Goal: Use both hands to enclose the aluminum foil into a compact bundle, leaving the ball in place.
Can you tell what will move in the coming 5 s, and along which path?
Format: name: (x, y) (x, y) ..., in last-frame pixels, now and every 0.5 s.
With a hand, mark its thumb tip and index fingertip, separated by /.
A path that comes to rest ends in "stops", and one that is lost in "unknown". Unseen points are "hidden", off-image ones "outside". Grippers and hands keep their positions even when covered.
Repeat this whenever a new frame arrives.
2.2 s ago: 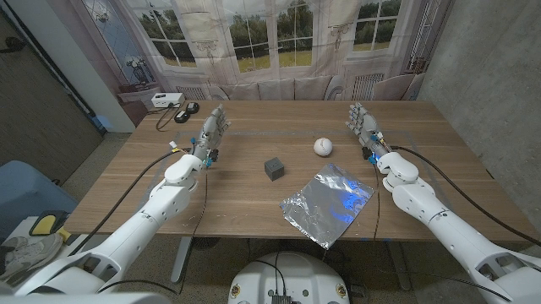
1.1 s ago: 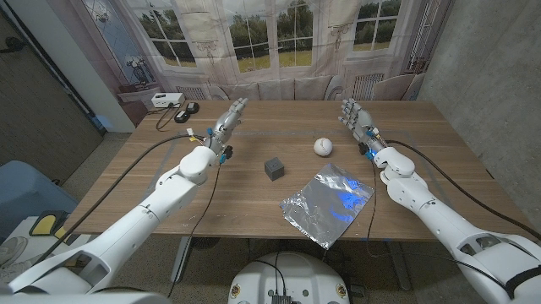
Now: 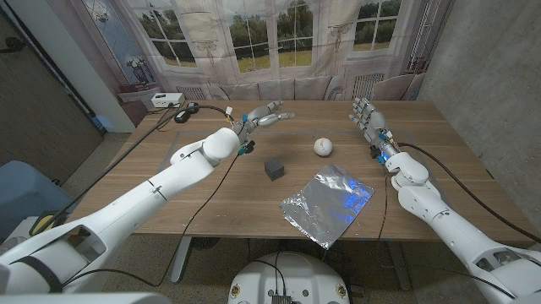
white ball: (323, 147) (323, 147) (323, 147) (323, 147) (323, 147) (323, 147) (323, 147) (328, 145) (340, 147) (349, 150) (348, 150)
left robot hand: (294, 115)/(281, 103) (305, 122)/(296, 110) (312, 130)/(303, 122) (315, 139)/(303, 135) (319, 147)/(304, 142) (320, 152)/(303, 148) (325, 156)/(309, 155) (332, 159)/(318, 155) (342, 163)/(329, 155) (346, 172)/(335, 157) (344, 178)/(339, 160)
right robot hand: (349, 117)/(363, 99) (353, 117)/(369, 99) (355, 118)/(372, 100) (357, 118)/(373, 101) (359, 119)/(376, 103) (361, 121)/(379, 105) (364, 122)/(384, 107) (367, 124)/(387, 109) (368, 125)/(389, 110) stops

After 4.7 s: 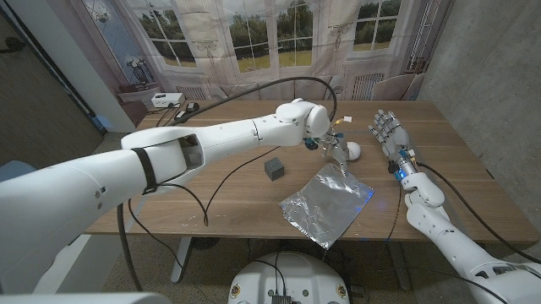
aluminum foil sheet: (326, 204) (326, 204) (326, 204) (326, 204) (331, 203) (335, 200) (330, 192) (325, 184) (318, 177) (303, 175) (291, 174)
left robot hand: (346, 177)/(336, 159) (342, 178)/(340, 161) (337, 183)/(342, 163) (334, 186)/(344, 166) (335, 185)/(346, 169) (337, 181)/(347, 170) (333, 173)/(341, 162) (329, 164)/(335, 153) (321, 156)/(327, 145) (303, 153)/(309, 142) (290, 152)/(297, 140)
right robot hand: (369, 127)/(390, 111) (369, 128)/(390, 113) (370, 130)/(391, 115) (371, 130)/(391, 115) (371, 130)/(391, 115) (370, 130)/(391, 114) (366, 127)/(386, 112) (362, 125)/(382, 109) (357, 122)/(377, 106) (349, 118)/(368, 102) (341, 113)/(358, 98)

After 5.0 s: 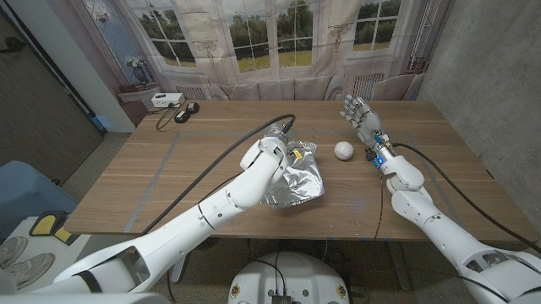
aluminum foil sheet: (291, 174) (281, 175) stops
left robot hand: (290, 152)/(297, 140) (279, 153)/(285, 141) (276, 152)/(282, 140) (275, 152)/(279, 139) (277, 150)/(279, 135) (283, 148)/(283, 130) (290, 145)/(290, 126) (296, 144)/(293, 125) (298, 143)/(293, 124) (286, 147)/(281, 125) (279, 150)/(271, 132)
right robot hand: (341, 113)/(358, 98) (336, 111)/(353, 95) (334, 111)/(351, 95) (334, 111)/(350, 95) (333, 111)/(347, 95) (330, 109)/(340, 95) (322, 108)/(328, 96) (316, 111)/(315, 101) (307, 119)/(302, 110) (292, 130)/(288, 119) (284, 138)/(279, 126)

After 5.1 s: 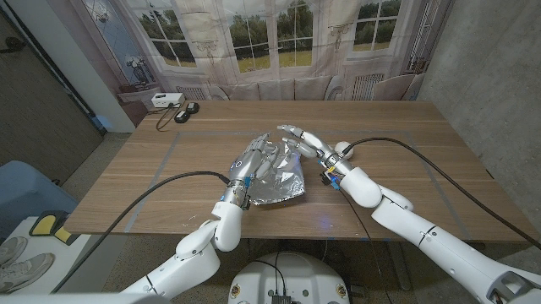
left robot hand: (278, 150)/(270, 133) (276, 155)/(267, 139) (276, 162)/(267, 141) (277, 170)/(267, 143) (277, 178)/(266, 146) (274, 179)/(264, 148) (271, 177)/(264, 151) (270, 176)/(263, 150) (270, 175)/(263, 150) (272, 173)/(264, 148) (273, 172)/(265, 146)
right robot hand: (282, 139)/(277, 127) (285, 148)/(273, 136) (284, 155)/(273, 141) (284, 161)/(275, 146) (283, 165)/(274, 149) (282, 165)/(274, 148) (283, 167)/(276, 149) (285, 168)/(279, 152) (286, 167)/(281, 153) (287, 165)/(283, 151) (289, 164)/(285, 149)

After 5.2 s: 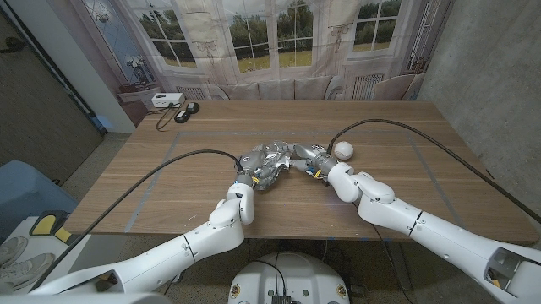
left robot hand: (274, 171)/(265, 145) (277, 169)/(269, 142) (281, 167)/(273, 138) (283, 165)/(276, 136) (283, 165)/(276, 136) (283, 164)/(276, 137) (287, 161)/(278, 139) (290, 158)/(281, 142) (293, 155)/(284, 144) (295, 155)/(286, 144) (297, 154)/(289, 144)
right robot hand: (289, 163)/(286, 148) (290, 160)/(284, 143) (291, 156)/(282, 137) (291, 153)/(281, 134) (291, 151)/(282, 132) (290, 148)/(283, 131) (290, 143)/(286, 126) (289, 138)/(288, 121) (289, 133)/(291, 117) stops

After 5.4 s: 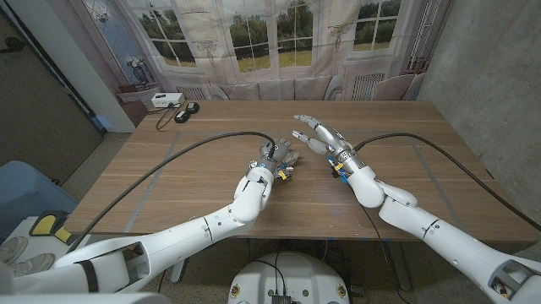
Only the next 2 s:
aluminum foil sheet: (272, 166) (276, 166) (279, 166) (282, 165) (284, 165)
left robot hand: (298, 154)/(291, 144) (301, 150)/(287, 140) (303, 148)/(287, 135) (305, 147)/(289, 129) (306, 146)/(292, 123)
right robot hand: (292, 133)/(294, 117) (293, 133)/(295, 117) (295, 130)/(296, 115) (296, 124)/(297, 111) (298, 119)/(299, 106)

